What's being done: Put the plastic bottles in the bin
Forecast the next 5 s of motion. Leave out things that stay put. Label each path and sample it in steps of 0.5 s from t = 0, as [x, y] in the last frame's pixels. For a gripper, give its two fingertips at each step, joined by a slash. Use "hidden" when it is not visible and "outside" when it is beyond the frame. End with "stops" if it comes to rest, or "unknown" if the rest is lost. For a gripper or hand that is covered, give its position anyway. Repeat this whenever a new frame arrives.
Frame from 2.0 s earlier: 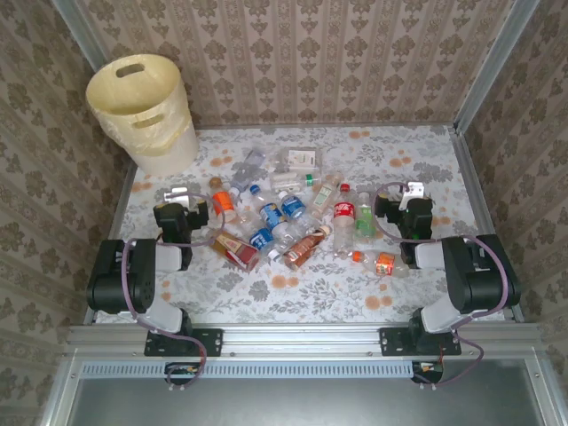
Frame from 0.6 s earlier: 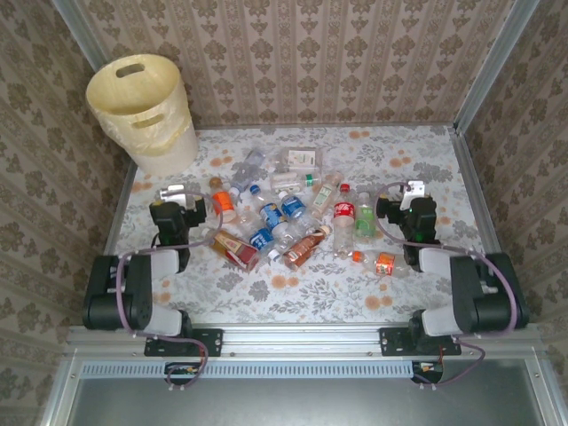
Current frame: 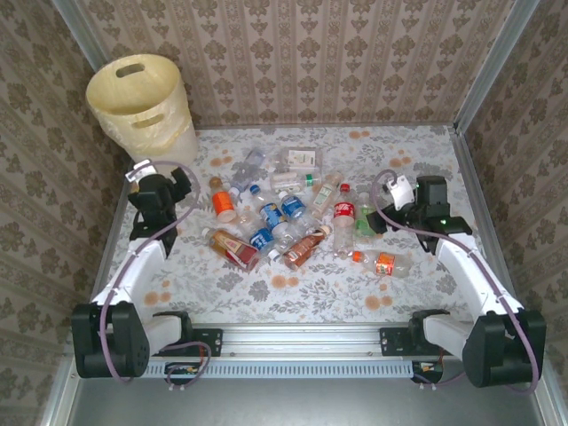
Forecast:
clear bottle with orange cap: [382, 263] [382, 263] [382, 263] [384, 261] [363, 229] [329, 187] [317, 177] [309, 179] [285, 165] [233, 130] [146, 81]
robot's left gripper: [143, 188]/[173, 172] [143, 197]/[171, 178] [145, 201]/[172, 181] [143, 204]/[170, 183] [148, 198]/[171, 175] [231, 162]/[252, 158] [303, 162]/[315, 173] [313, 172]/[322, 180] [298, 163]/[308, 168] [221, 119]/[241, 121] [121, 67]/[142, 62]
robot's right gripper: [371, 214]/[398, 199] [385, 269]/[406, 245] [389, 280]/[402, 255] [389, 278]/[397, 261] [373, 241]/[385, 226] [314, 196]/[327, 188] [301, 191]/[311, 184] [294, 197]/[304, 189] [295, 199]/[314, 184] [319, 192]/[343, 190] [331, 188]/[356, 188]

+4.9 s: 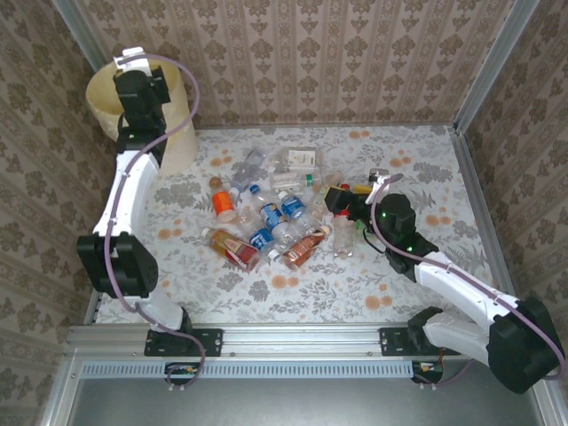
clear bottle with orange cap: [147, 83] [139, 71] [145, 79] [157, 90] [168, 95] hidden hidden hidden hidden hidden hidden
green-label bottle: [364, 218] [364, 218] [364, 218] [364, 218] [364, 218] [364, 218] [364, 218] [364, 218] [364, 218] [367, 217] [372, 202]
cream plastic bin: [144, 114] [144, 114] [144, 114] [150, 116] [156, 120] stops
robot's left gripper: [129, 74]/[151, 69] [128, 62]/[148, 58] [142, 79]/[158, 72] [152, 95]/[166, 88] [161, 94]/[178, 85] [166, 95]/[183, 84] [158, 89]/[183, 76] [171, 103]/[196, 92] [176, 104]/[201, 93] [187, 107]/[212, 97] [226, 118]/[250, 110]
robot's right gripper: [330, 187]/[354, 187] [335, 189]/[361, 190] [336, 191]/[362, 193] [334, 195]/[360, 195] [331, 197]/[357, 198] [341, 202]/[369, 206] [358, 218]/[386, 227] [357, 224]/[381, 230] [360, 228]/[383, 233] [361, 229]/[380, 232] [365, 214]/[382, 217]

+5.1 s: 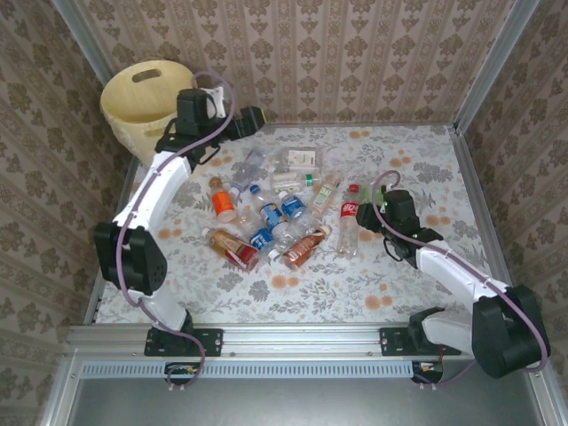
green-label bottle: [373, 199] [347, 185] [327, 180] [319, 175] [313, 171] [292, 159] [254, 131] [193, 78] [148, 80] [130, 91] hidden
robot's left gripper: [238, 124]/[262, 117] [288, 152]/[306, 149] [313, 171]/[331, 171] [313, 176]/[328, 176] [314, 171]/[326, 170] [287, 163]/[301, 160] [249, 128]/[268, 128] [184, 77]/[207, 76] [139, 79]/[162, 77] [115, 94]/[136, 92] [101, 99]/[128, 93]
robot's right gripper: [362, 210]/[378, 213] [336, 201]/[350, 202] [316, 198]/[328, 197] [307, 193]/[319, 191] [302, 196]/[320, 191] [315, 192]/[339, 185] [338, 187]/[365, 192] [344, 187]/[370, 193] [346, 188]/[372, 195] stops

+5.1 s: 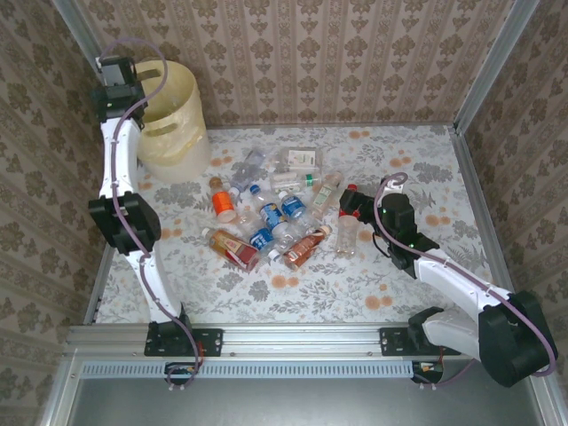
red and gold label bottle: [233, 249] [233, 249] [233, 249] [233, 249] [231, 251] [227, 255] [224, 259] [223, 253] [220, 223] [214, 180] [190, 129]
robot's left gripper: [101, 99]/[129, 93] [134, 93]/[170, 87] [176, 148]/[208, 133] [201, 248]/[224, 223] [217, 255]/[238, 231] [209, 260]/[228, 240] [211, 266]/[232, 248] [216, 260]/[232, 248] [210, 232]/[226, 222] [205, 175]/[221, 165] [199, 96]/[218, 89]
robot's right gripper: [347, 192]/[373, 199] [349, 200]/[376, 209] [339, 201]/[365, 205] [338, 198]/[365, 200] [341, 201]/[369, 202] [342, 202]/[370, 204] [343, 202]/[371, 204] [342, 203]/[370, 205] [330, 205]/[355, 200] [321, 204]/[341, 196] [321, 204]/[341, 196]

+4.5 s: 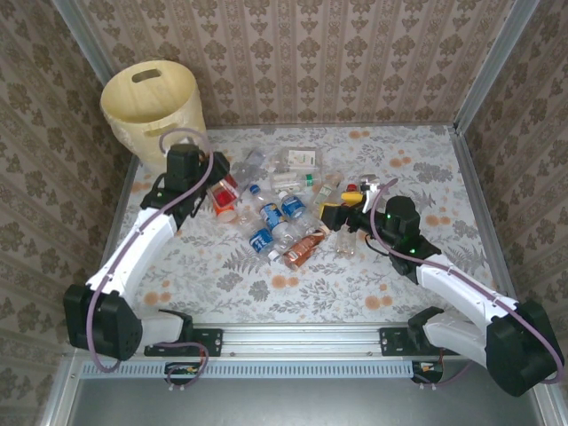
red and gold label bottle: [214, 178] [188, 125] [162, 73] [153, 83] [144, 94] hidden hidden hidden hidden hidden hidden
robot's left gripper: [205, 171]/[221, 161] [197, 93]/[216, 86] [143, 63]/[163, 54] [118, 80]/[138, 72] [131, 102]/[150, 96] [132, 103]/[154, 94] [129, 92]/[156, 80] [159, 89]/[192, 78] [213, 138]/[247, 131] [212, 194]/[241, 183] [208, 210]/[234, 201]
robot's right gripper: [320, 204]/[341, 196] [321, 204]/[342, 196] [325, 202]/[347, 197] [328, 203]/[351, 197] [329, 203]/[352, 197] [330, 204]/[353, 199] [331, 206]/[355, 201] [336, 203]/[361, 200] [337, 202]/[362, 202] [338, 199]/[363, 198] [340, 199]/[366, 199]

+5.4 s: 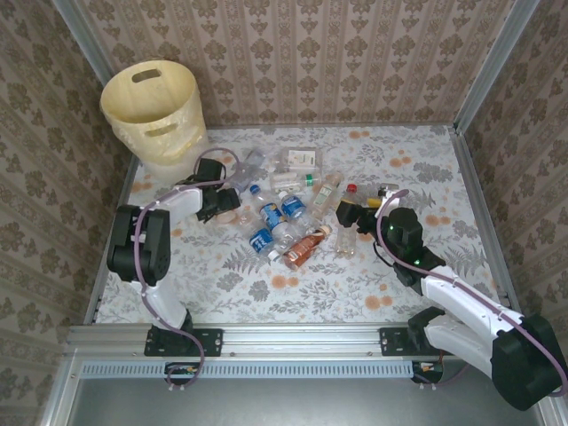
orange-label bottle with gold cap: [222, 201] [222, 201] [221, 200] [220, 192] [222, 169] [220, 127] [182, 77] [168, 76] [160, 87] hidden hidden
robot's left gripper: [209, 211]/[232, 203] [215, 211]/[234, 204] [217, 209]/[233, 204] [214, 198]/[229, 194] [217, 174]/[234, 169] [228, 138]/[244, 135] [183, 72]/[203, 68] [158, 82]/[176, 77] [153, 105]/[170, 100] [155, 103]/[176, 96] [151, 96]/[177, 83]
robot's right gripper: [341, 200]/[367, 201] [342, 201]/[368, 202] [340, 203]/[366, 203] [330, 210]/[355, 207] [312, 210]/[337, 203] [296, 208]/[320, 199] [299, 207]/[324, 197] [304, 209]/[330, 198] [306, 209]/[332, 198] stops

